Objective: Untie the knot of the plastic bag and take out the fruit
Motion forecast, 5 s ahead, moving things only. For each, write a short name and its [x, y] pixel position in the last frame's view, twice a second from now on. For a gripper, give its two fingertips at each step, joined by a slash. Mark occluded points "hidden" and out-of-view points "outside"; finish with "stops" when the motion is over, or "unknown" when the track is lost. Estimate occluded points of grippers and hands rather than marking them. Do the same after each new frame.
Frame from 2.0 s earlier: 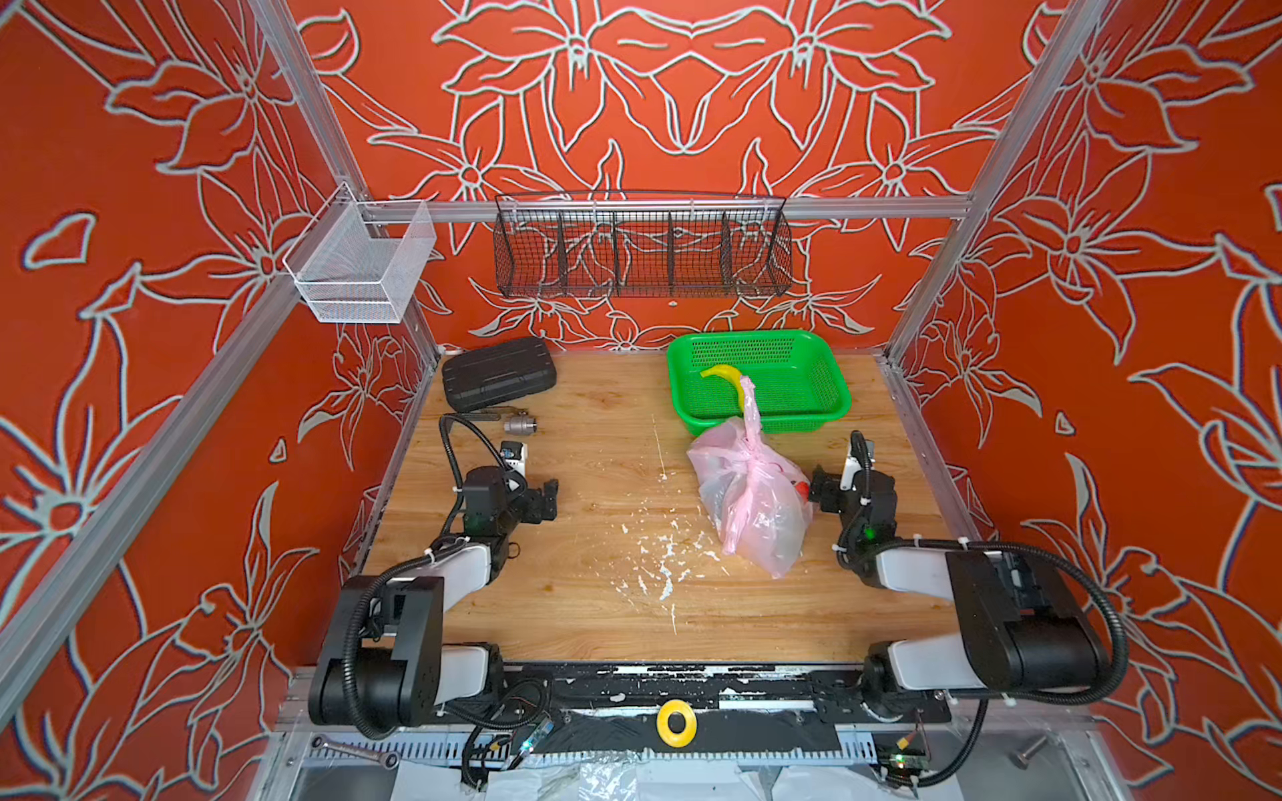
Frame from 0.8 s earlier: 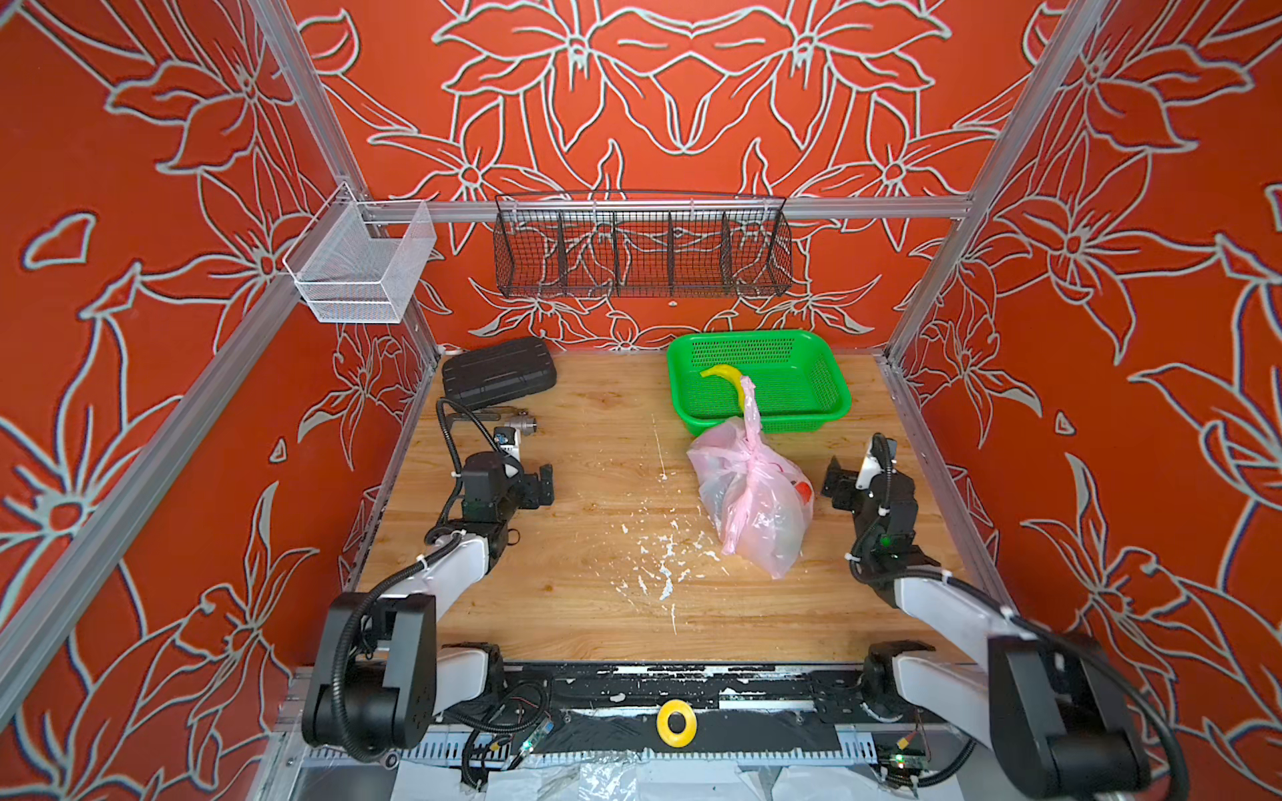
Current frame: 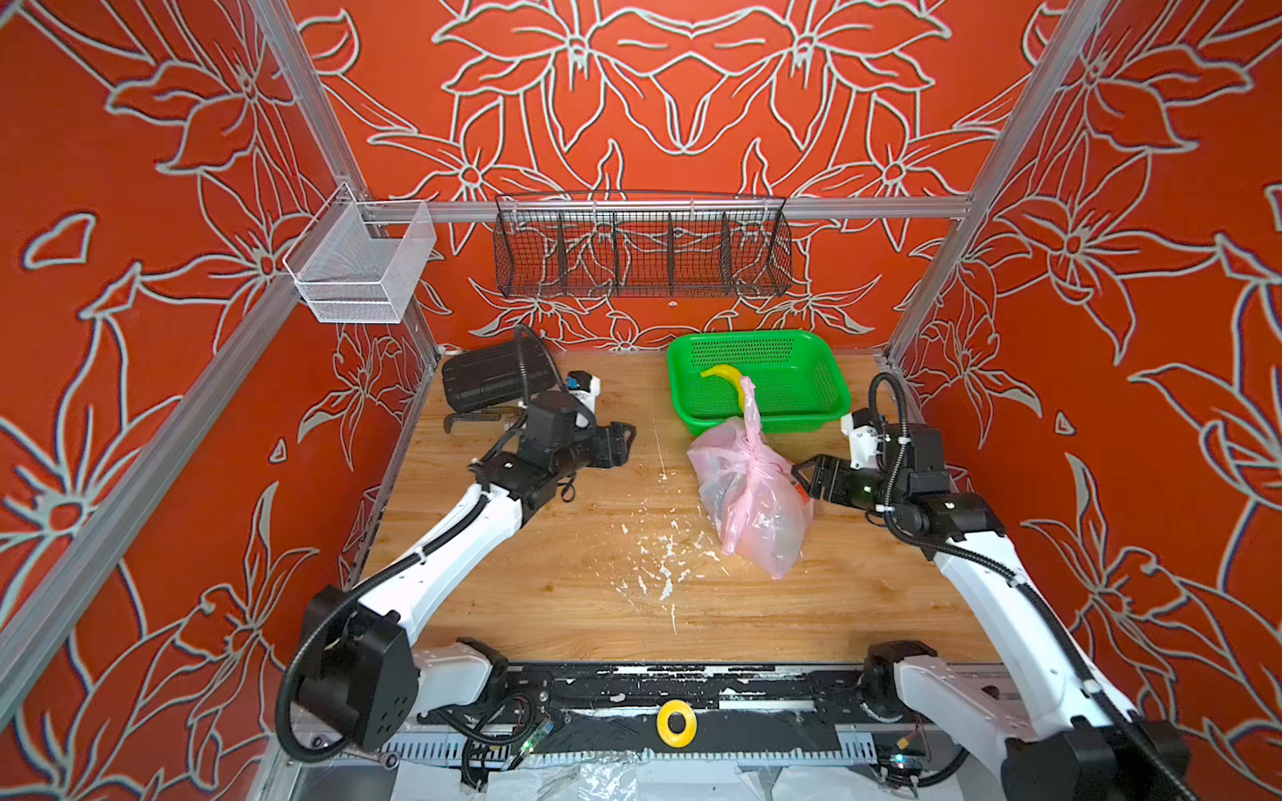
left gripper: [635, 429]/[625, 459] [731, 465]/[719, 487] [745, 461]/[733, 485] [741, 458]/[730, 481] [737, 456]/[726, 477] [727, 452]/[718, 472] [697, 441]/[691, 461] [696, 441]/[691, 461] [697, 441]/[691, 461] [693, 445]/[684, 464] [700, 455]/[684, 473]
right gripper: [807, 491]/[793, 469] [791, 501]/[771, 481] [781, 499]/[761, 481] [786, 501]/[771, 483] [791, 503]/[780, 485] [797, 505]/[789, 487] [808, 508]/[797, 489] [784, 502]/[769, 479] [777, 496]/[770, 473] [789, 492]/[786, 471] [795, 491]/[789, 471]

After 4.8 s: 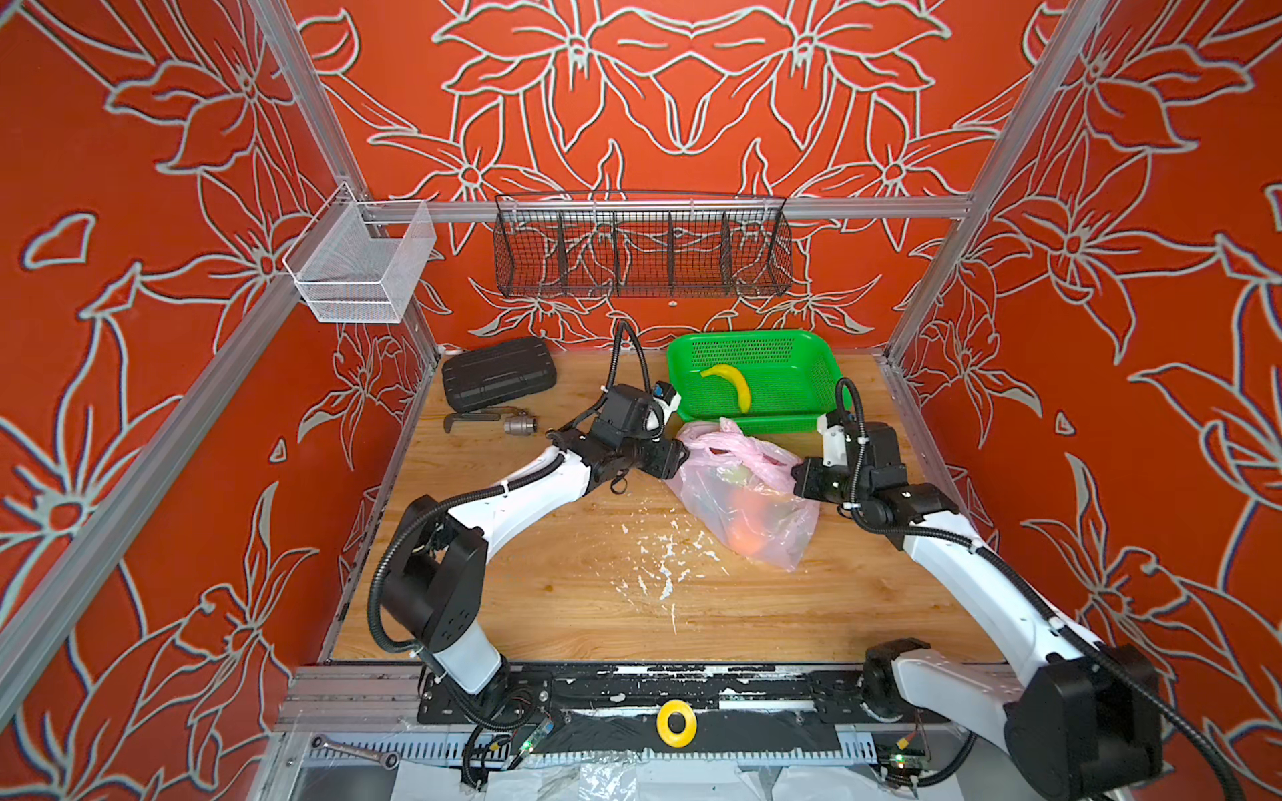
left gripper: [689, 449]/[679, 467] [712, 462]/[690, 480] [704, 449]/[686, 468] [694, 434]/[681, 455] [692, 429]/[680, 451] [693, 429]/[681, 451] [694, 432]/[681, 454] [697, 438]/[680, 460] [699, 444]/[679, 466] [721, 464]/[705, 486] [742, 449]/[728, 469]
right gripper: [797, 491]/[793, 471] [792, 491]/[784, 472] [801, 491]/[792, 473] [812, 492]/[802, 473] [795, 500]/[778, 471] [779, 508]/[764, 473] [785, 507]/[777, 471] [796, 500]/[792, 465] [807, 493]/[806, 459] stops

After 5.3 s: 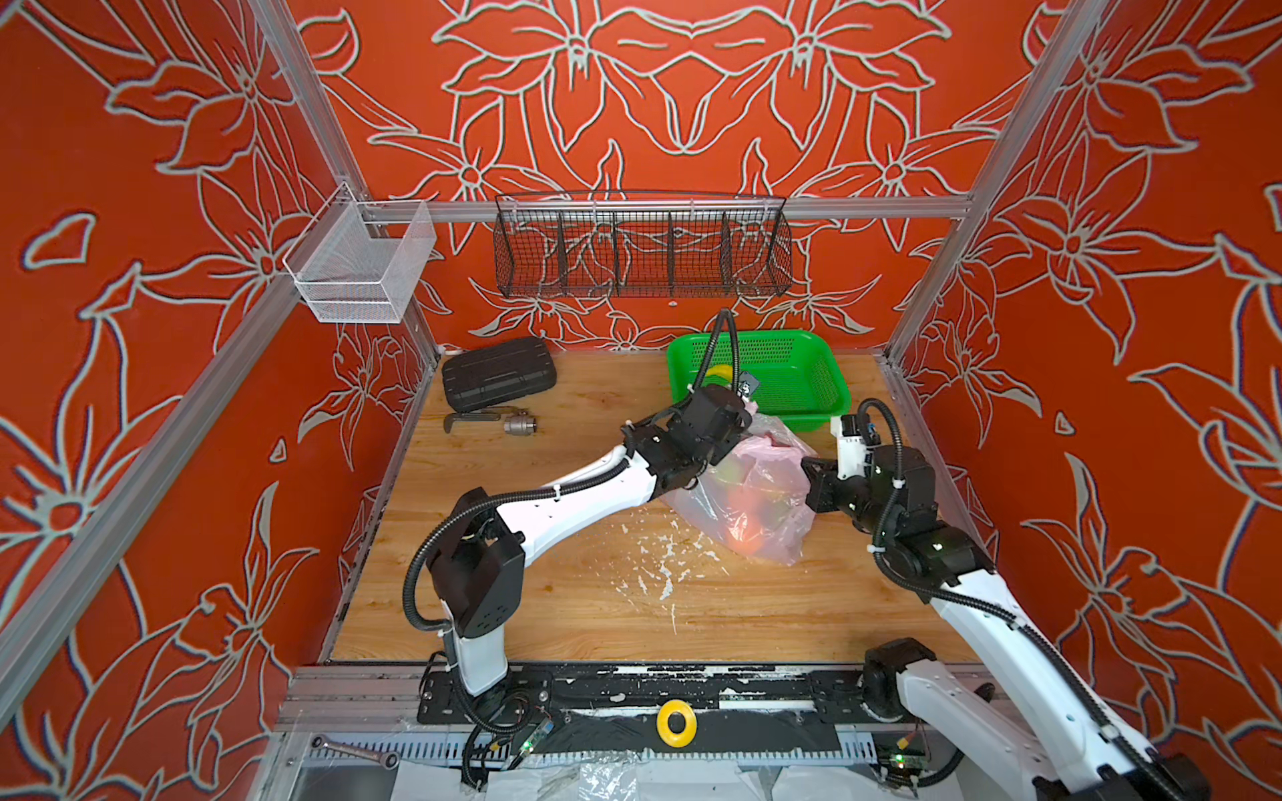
pink plastic bag: [747, 491] [721, 477] [727, 478] [731, 479] [731, 481] [731, 483] [732, 485] [736, 487] [730, 488] [709, 491] [702, 491]
left gripper: [751, 421]/[739, 437] [697, 388]/[689, 411] [699, 391]/[691, 413] [701, 395]/[693, 417] [691, 422]/[681, 443] [673, 469]/[663, 489] [703, 468]/[690, 489] [704, 450]/[690, 471] [677, 465]/[665, 481] [634, 450]/[623, 467] [659, 416]/[646, 447]
right gripper: [809, 497]/[803, 461] [773, 531]/[747, 503] [757, 480]/[734, 455] [745, 442]/[727, 420] [746, 437]/[735, 417] [747, 434]/[732, 414] [746, 438]/[727, 418] [752, 440]/[734, 418] [778, 436]/[766, 415] [813, 446]/[803, 426] [809, 454]/[784, 419]

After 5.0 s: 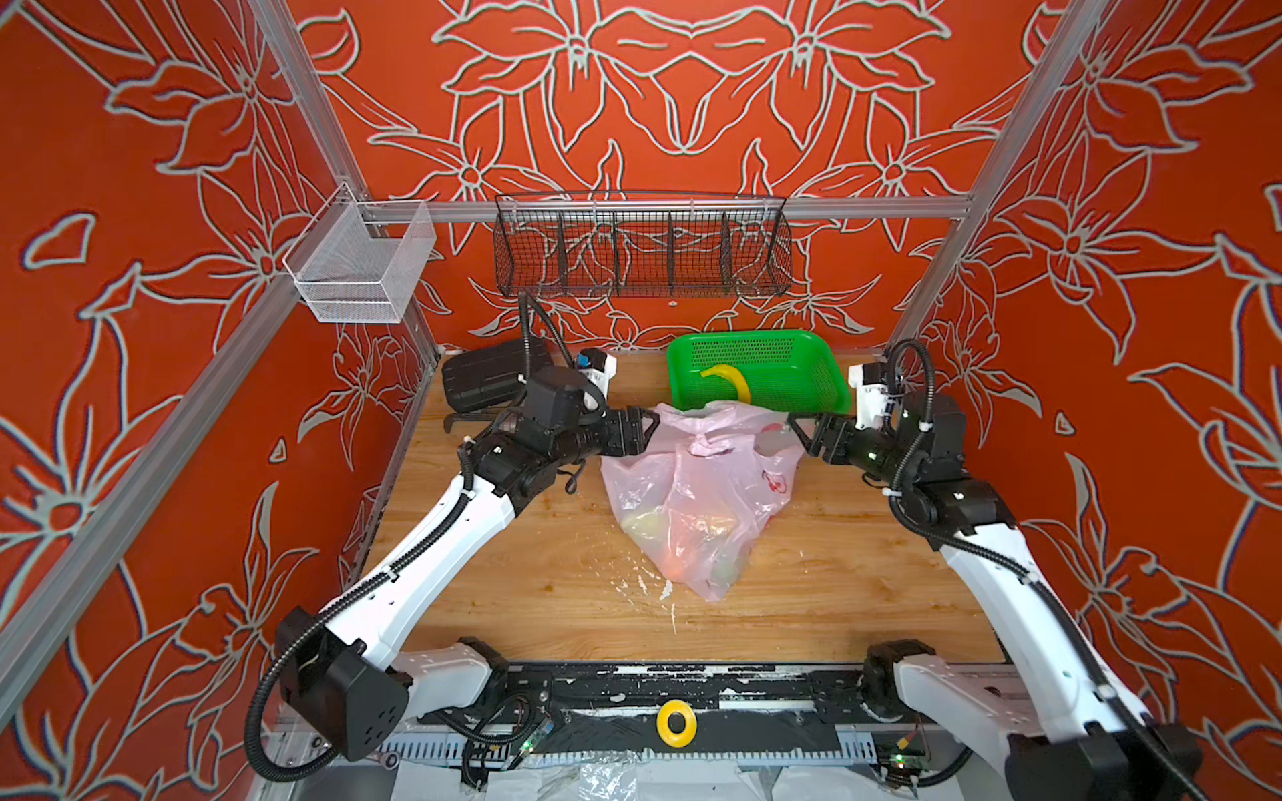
pink plastic bag: [703, 491] [689, 500] [684, 504] [677, 508] [676, 493] [678, 496] [672, 495] [671, 498] [670, 505] [669, 512] [670, 516]
left gripper: [657, 415]/[645, 447] [693, 432]/[666, 451] [714, 435]/[681, 449] [706, 420]/[683, 430] [691, 374]/[680, 391] [681, 369]/[673, 386] [661, 364]/[653, 391] [633, 420]/[627, 446] [630, 474]/[618, 493] [625, 518]/[610, 532] [616, 522]/[603, 537]
right gripper: [811, 453]/[787, 417] [772, 481]/[733, 453] [749, 496]/[706, 471] [727, 493]/[699, 474] [716, 555]/[701, 534] [711, 569]/[697, 551] [708, 520]/[674, 491] [687, 511]/[661, 479] [661, 550]/[657, 519] [640, 574]/[650, 544] [637, 541]/[636, 512]

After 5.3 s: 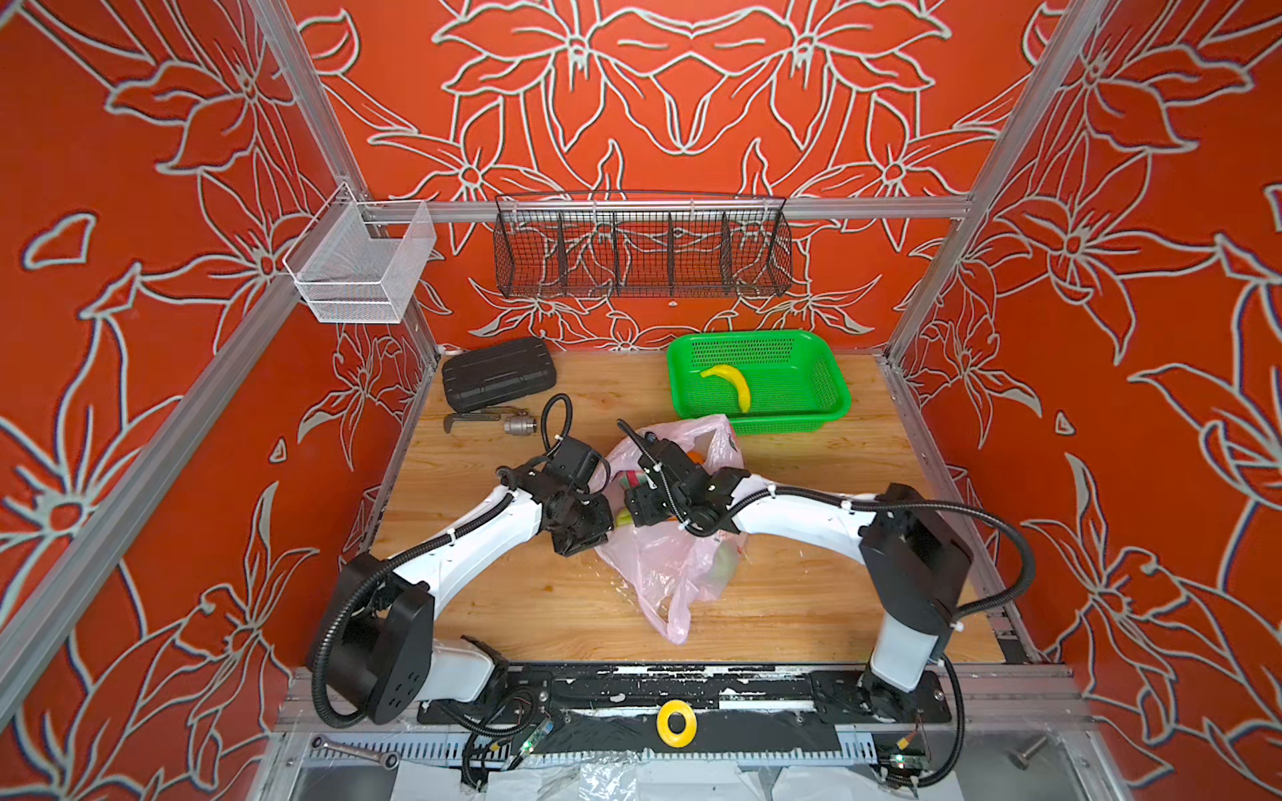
red dragon fruit: [639, 483] [638, 480] [637, 478] [638, 480] [641, 481] [641, 484] [644, 487] [648, 486] [654, 471] [670, 443] [702, 405]
left gripper: [611, 525]/[599, 541] [610, 522]/[599, 538] [609, 521]/[599, 537] [615, 509]/[603, 525] [617, 461]/[613, 485] [629, 454]/[621, 473] [621, 442]/[614, 460] [611, 431]/[605, 449] [611, 433]/[605, 451] [608, 441]/[601, 459] [589, 457]/[581, 475]
right gripper: [635, 521]/[627, 493] [625, 507]/[620, 480] [618, 496]/[615, 470] [622, 499]/[619, 472] [627, 501]/[623, 473] [630, 506]/[621, 478] [641, 519]/[630, 491] [653, 530]/[639, 503] [663, 523]/[643, 497] [678, 505]/[653, 469] [703, 473]/[679, 433]

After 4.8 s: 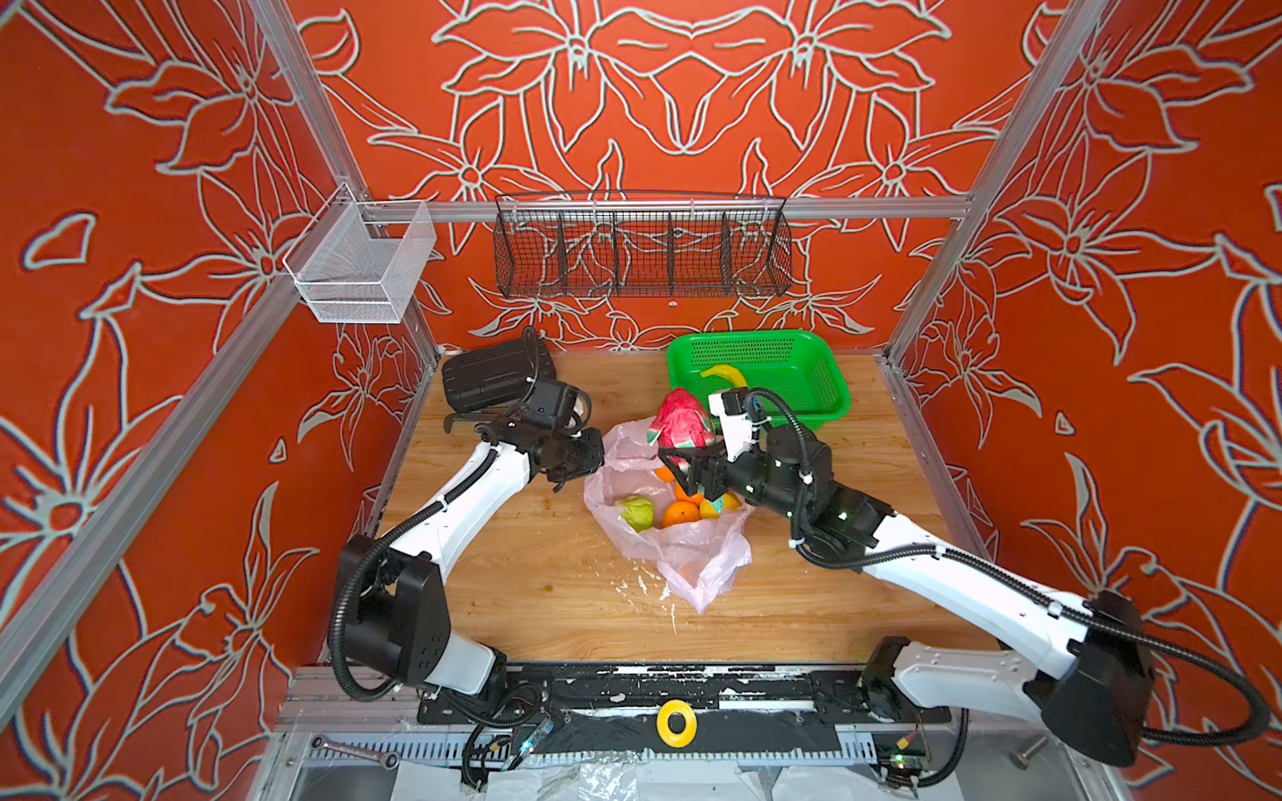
red dragon fruit: [681, 425] [733, 376] [782, 344] [783, 344] [772, 361] [766, 372] [756, 377] stops
left gripper: [603, 453]/[595, 471] [569, 465]/[561, 483] [593, 459]/[580, 479] [689, 432]/[662, 467] [712, 461]/[685, 494] [696, 464]/[673, 501] [681, 470]/[661, 510] [655, 486]/[643, 528] [604, 504]/[600, 541] [607, 521]/[604, 545] [617, 531]/[609, 547]
right gripper: [689, 493]/[661, 453] [725, 443]/[705, 403] [764, 392]/[752, 357] [769, 377]/[755, 353] [762, 376]/[751, 356] [758, 386]/[753, 365] [758, 378]/[755, 354] [774, 379]/[754, 349] [747, 475]/[709, 437] [695, 519]/[659, 492] [657, 539]/[629, 519]

